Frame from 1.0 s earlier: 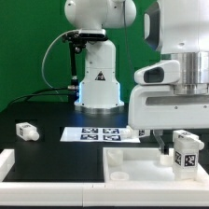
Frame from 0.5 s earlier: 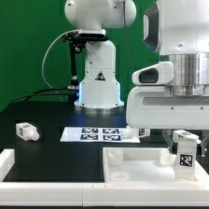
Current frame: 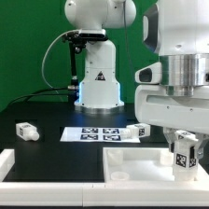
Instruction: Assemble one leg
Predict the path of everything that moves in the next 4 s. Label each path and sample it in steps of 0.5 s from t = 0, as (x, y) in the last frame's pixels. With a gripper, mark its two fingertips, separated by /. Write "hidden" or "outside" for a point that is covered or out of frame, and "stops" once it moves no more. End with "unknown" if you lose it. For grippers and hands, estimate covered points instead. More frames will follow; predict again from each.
gripper: (179, 153)/(194, 157) (180, 153)/(190, 158) (169, 154)/(206, 158) (171, 156)/(207, 154) (178, 155)/(199, 155) (177, 154)/(193, 156) (178, 153)/(190, 157) (186, 153)/(186, 158) (187, 153)/(186, 158)

